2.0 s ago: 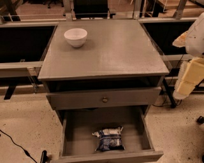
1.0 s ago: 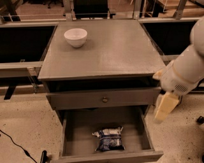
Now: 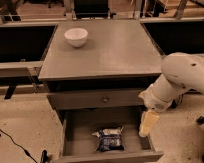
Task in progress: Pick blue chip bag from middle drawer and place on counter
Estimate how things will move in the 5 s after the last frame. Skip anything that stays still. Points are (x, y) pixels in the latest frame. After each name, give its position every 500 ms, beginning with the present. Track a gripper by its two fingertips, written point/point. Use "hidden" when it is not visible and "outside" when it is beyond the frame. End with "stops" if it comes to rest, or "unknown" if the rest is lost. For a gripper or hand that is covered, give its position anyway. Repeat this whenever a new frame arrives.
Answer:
robot gripper: (139, 96)/(142, 135) (128, 110)/(131, 148) (122, 113)/(125, 151) (118, 112)/(121, 149) (113, 115)/(116, 150) (110, 118)/(114, 152) (109, 118)/(113, 152) (109, 121)/(111, 150) (108, 128)/(109, 145) (108, 132)/(109, 145) (108, 133)/(109, 141)

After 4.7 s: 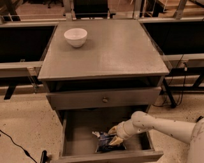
blue chip bag: (110, 141) (108, 139) (106, 138) (103, 136) (102, 129) (103, 114) (106, 103) (109, 98) (112, 98) (116, 92) (120, 73)
robot gripper: (108, 133)/(109, 144) (108, 133)/(109, 140) (106, 133)/(107, 138) (104, 132)/(105, 137) (104, 125)/(105, 131) (106, 108)/(107, 114) (109, 96)/(110, 101) (112, 90)/(114, 95) (115, 90)/(117, 95) (119, 83)/(121, 88) (123, 63)/(125, 69)

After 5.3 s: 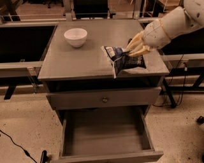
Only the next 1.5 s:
blue chip bag: (123, 60) (126, 52) (127, 50) (128, 51)
robot gripper: (126, 49)/(128, 55) (128, 41)/(130, 47) stops

